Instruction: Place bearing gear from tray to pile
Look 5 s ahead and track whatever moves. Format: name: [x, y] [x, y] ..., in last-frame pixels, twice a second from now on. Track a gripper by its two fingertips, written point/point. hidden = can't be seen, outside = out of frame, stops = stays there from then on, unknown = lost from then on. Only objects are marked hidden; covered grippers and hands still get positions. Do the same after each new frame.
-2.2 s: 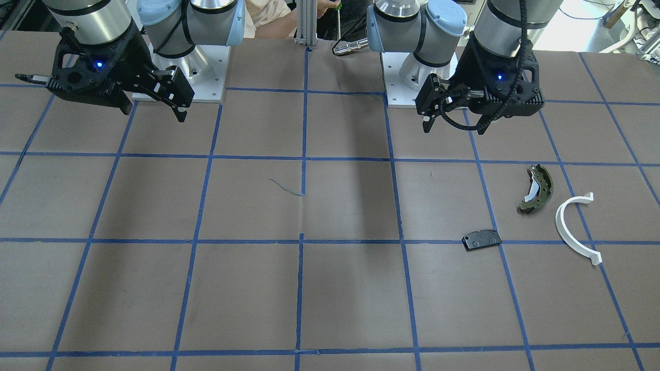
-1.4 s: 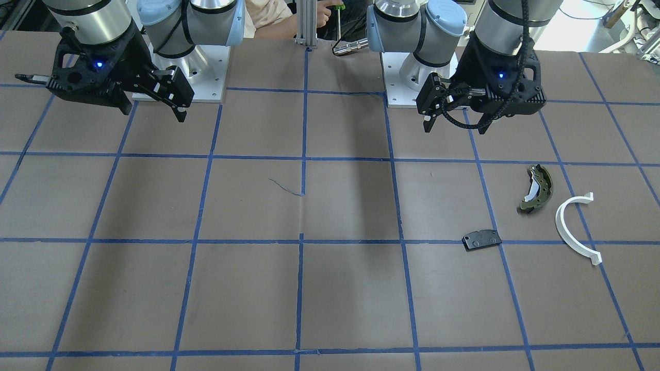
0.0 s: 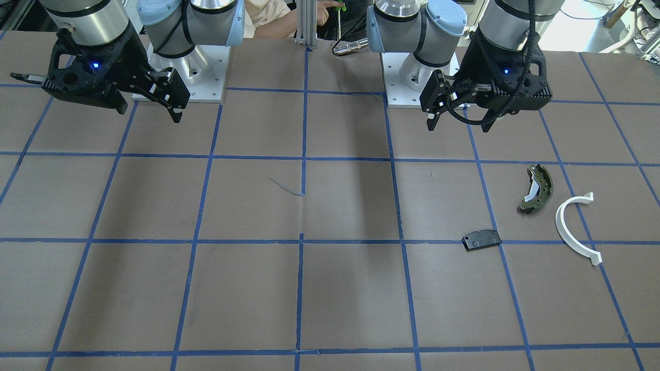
robot's right gripper: [177, 118]/[128, 111] [164, 127]/[116, 118] [98, 139]/[50, 131] [19, 150]/outside outside outside outside outside outside outside outside

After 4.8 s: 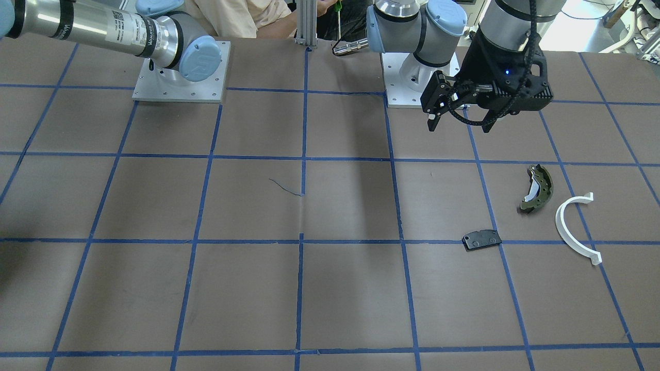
robot's right gripper: outside outside outside outside outside outside outside [77, 197]/[70, 197] [187, 198]/[180, 198] [261, 198]/[255, 197] [309, 201]/[304, 201]

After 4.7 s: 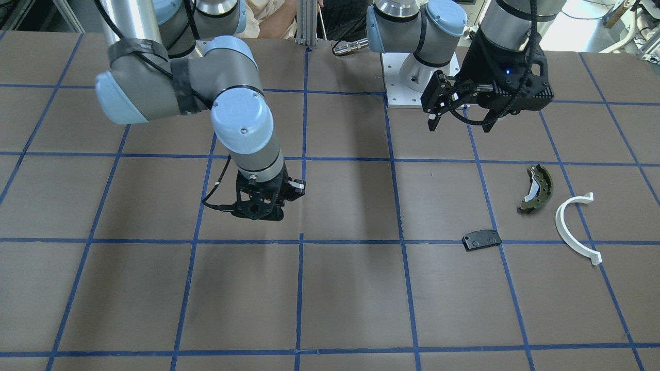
robot's left gripper: [482, 129]/[433, 128] [482, 129]/[433, 128] [482, 129]/[433, 128] [481, 129]/[432, 128] [479, 132]/[430, 131] [435, 156]/[392, 156] [381, 188]/[344, 190] [360, 204]/[325, 207] [355, 207]/[323, 210] [348, 211]/[327, 213] [339, 214]/[334, 215]
robot's right gripper: [281, 200]/[275, 199] [316, 200]/[311, 200] [332, 205]/[327, 205] [337, 207]/[329, 207] [338, 203]/[303, 204] [264, 194]/[222, 199] [139, 189]/[89, 198] [33, 179]/outside outside outside outside

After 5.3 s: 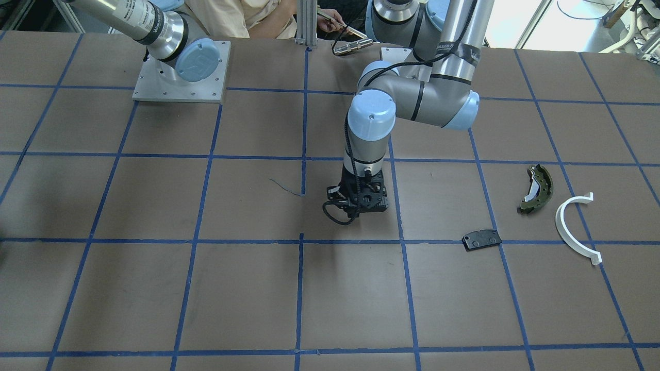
robot's left gripper: [354, 215]/[348, 215] [431, 216]/[425, 216] [477, 202]/[472, 203] [482, 200]/[471, 201] [494, 198]/[461, 201] [481, 197]/[445, 200] [468, 166]/[426, 168] [470, 131]/[423, 132] stops
robot's right gripper: outside outside outside outside outside outside outside [99, 189]/[88, 187] [197, 187]/[187, 185] [276, 195]/[266, 194] [322, 201]/[313, 199]

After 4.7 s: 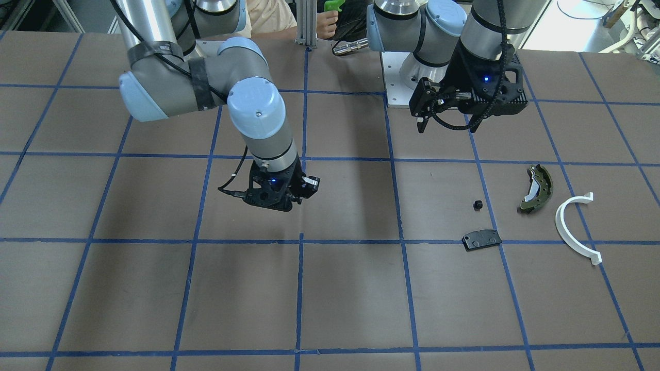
robot's left gripper: [469, 130]/[422, 130] [468, 131]/[421, 131] [466, 133]/[420, 134] [452, 143]/[409, 143] [427, 163]/[391, 163] [393, 183]/[358, 184] [357, 197]/[322, 200] [351, 203]/[317, 205] [348, 207]/[323, 208] [341, 210]/[333, 210] [362, 210]/[353, 210]
robot's right gripper: [296, 198]/[287, 196] [328, 201]/[320, 200] [337, 203]/[329, 201] [345, 204]/[317, 199] [308, 195]/[269, 191] [221, 178]/[178, 177] [169, 150]/[120, 147] [163, 134]/[111, 131] [166, 127]/[115, 124] [171, 125]/[120, 122] [172, 125]/[121, 122]

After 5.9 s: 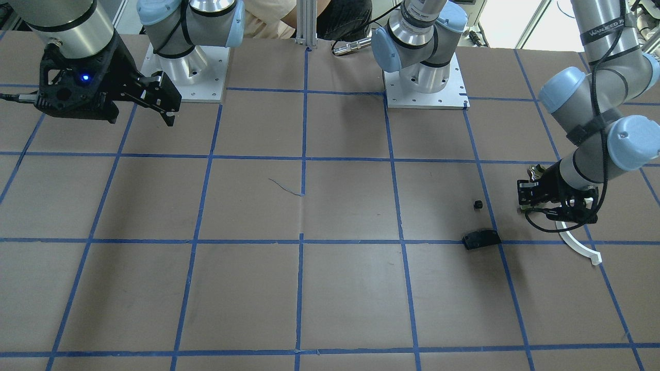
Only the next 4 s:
robot's left gripper: [529, 203]/[519, 202] [515, 198]/[506, 198] [504, 200]/[496, 200] [505, 202]/[493, 202] [530, 202]/[495, 201] [530, 173]/[486, 172] [492, 132]/[443, 132] [484, 145]/[432, 144] [485, 146]/[433, 145]

